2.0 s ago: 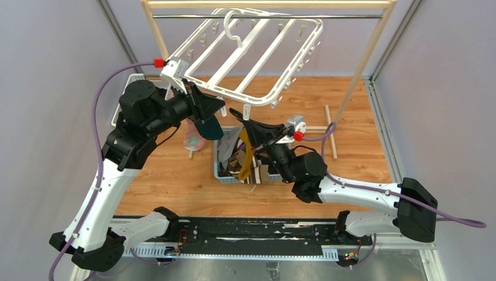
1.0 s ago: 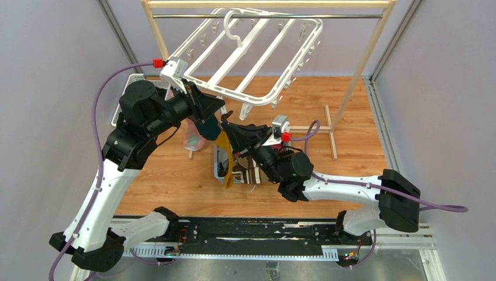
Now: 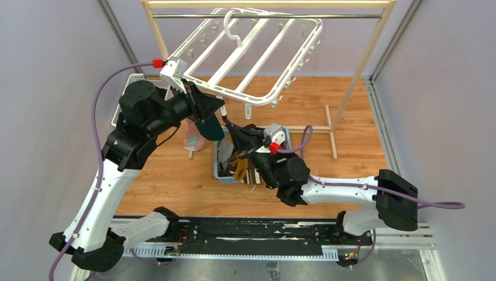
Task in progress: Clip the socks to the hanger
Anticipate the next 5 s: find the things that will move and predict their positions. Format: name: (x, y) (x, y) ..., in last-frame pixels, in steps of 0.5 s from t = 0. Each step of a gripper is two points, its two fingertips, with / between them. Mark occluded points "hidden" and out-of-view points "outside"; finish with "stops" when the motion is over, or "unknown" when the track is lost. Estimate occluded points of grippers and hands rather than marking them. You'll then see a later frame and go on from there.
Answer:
mustard yellow sock with striped cuff: (236, 153) (235, 152) (233, 152) (230, 151) (230, 152) (239, 163) (251, 177) (254, 179) (254, 177) (249, 171) (241, 161)
robot's right gripper: (227, 123)/(227, 123) (226, 124)/(226, 123) (220, 121)/(220, 120) (218, 121)/(219, 121) (219, 122)/(219, 122) (256, 153)/(256, 153) (263, 156)/(267, 156) (260, 162)/(265, 163) (258, 162)/(258, 162) (248, 131)/(248, 130) (233, 129)/(233, 128)

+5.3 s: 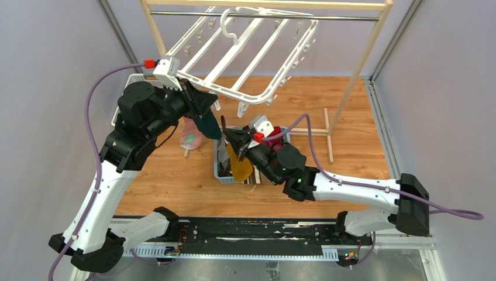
mustard yellow sock with striped cuff: (236, 156) (230, 150) (226, 145) (224, 142) (222, 140) (221, 140) (221, 138) (222, 134) (225, 133) (228, 131) (231, 130)
robot's left gripper: (212, 94)/(215, 94) (211, 93)/(214, 94) (212, 94)/(214, 94) (212, 94)/(214, 94) (212, 94)/(214, 94) (211, 94)/(214, 94) (210, 93)/(213, 94) (203, 93)/(213, 93) (196, 95)/(213, 96) (199, 97)/(211, 99) (207, 103)/(216, 106)
robot's right gripper: (224, 129)/(224, 128) (222, 116)/(223, 116) (218, 116)/(219, 116) (216, 115)/(216, 114) (214, 115)/(215, 115) (213, 114)/(214, 113) (214, 113)/(214, 112) (213, 108)/(213, 107) (205, 117)/(216, 110) (241, 127)/(250, 120) (251, 120)/(262, 112)

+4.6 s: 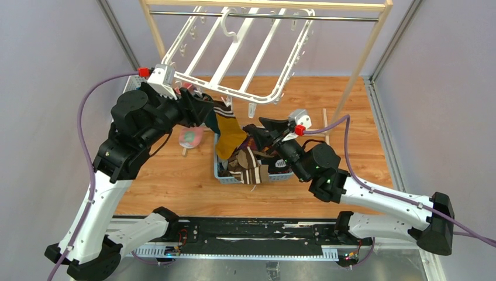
robot's left gripper: (202, 100)/(213, 102) (207, 103)/(216, 106) (207, 103)/(216, 105) (207, 102)/(215, 105) (207, 102)/(215, 105) (214, 106)/(225, 112) (223, 103)/(234, 111) (224, 101)/(234, 108) (222, 98)/(231, 103) (225, 101)/(229, 103) (220, 100)/(224, 102)
robot's right gripper: (248, 124)/(258, 117) (248, 120)/(259, 111) (248, 115)/(255, 109) (251, 108)/(258, 103) (251, 106)/(255, 103) (237, 111)/(241, 108) (223, 112)/(227, 109) (221, 111)/(224, 109) (219, 110)/(222, 108) (217, 114)/(225, 108) (247, 133)/(257, 126)

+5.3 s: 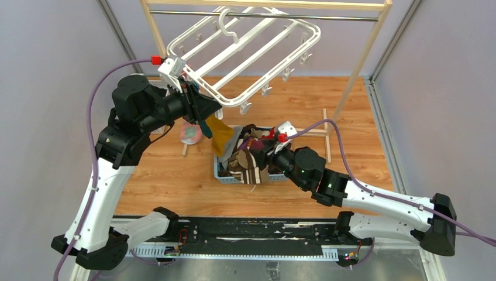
brown and cream striped sock: (251, 172) (251, 172) (251, 172) (251, 172) (251, 172) (251, 168) (253, 160) (264, 151) (260, 150) (240, 156) (238, 165)
robot's right gripper: (249, 148)/(260, 141) (241, 168)/(250, 159) (250, 167)/(260, 161) (264, 187)/(274, 185) (258, 180)/(264, 181) (263, 173)/(265, 174) (267, 155)/(267, 155) (271, 131)/(271, 130) (257, 133)/(258, 132) (228, 158)/(228, 158) (231, 154)/(231, 154)

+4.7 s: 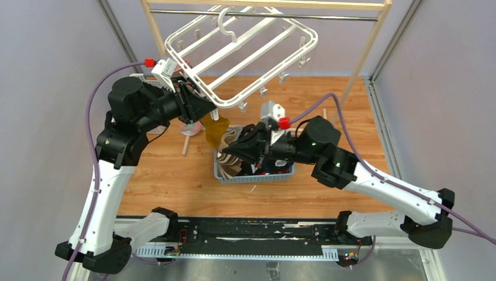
brown and cream striped sock: (229, 158) (244, 170) (251, 174) (250, 173) (250, 173) (250, 173) (249, 176) (248, 183) (237, 164) (234, 159) (227, 157)
robot's right gripper: (223, 149)/(223, 148) (240, 152)/(240, 151) (259, 150)/(259, 149) (255, 152)/(265, 149) (232, 154)/(246, 148) (232, 154)/(242, 149) (235, 151)/(237, 150) (239, 145)/(239, 145) (232, 141)/(232, 141) (224, 134)/(224, 133) (217, 130)/(218, 130)

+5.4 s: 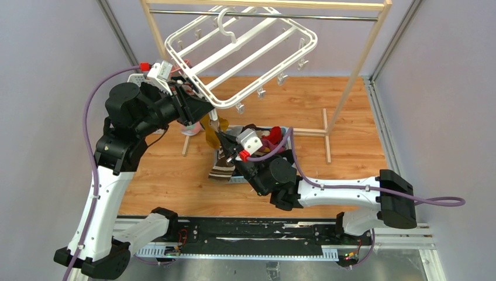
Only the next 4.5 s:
brown and cream striped sock: (222, 156) (222, 156) (222, 156) (222, 156) (232, 160) (235, 157) (236, 154) stops
robot's left gripper: (210, 103)/(214, 104) (210, 103)/(213, 104) (210, 103)/(213, 104) (209, 101)/(212, 102) (205, 97)/(208, 97) (213, 98)/(216, 98) (220, 100)/(224, 99) stops
robot's right gripper: (215, 131)/(216, 131) (215, 131)/(216, 131) (214, 129)/(215, 129) (215, 130)/(215, 130) (228, 134)/(229, 134) (227, 133)/(227, 132) (232, 129)/(233, 128) (231, 124)/(232, 123) (231, 120)/(231, 120) (229, 119)/(230, 119)

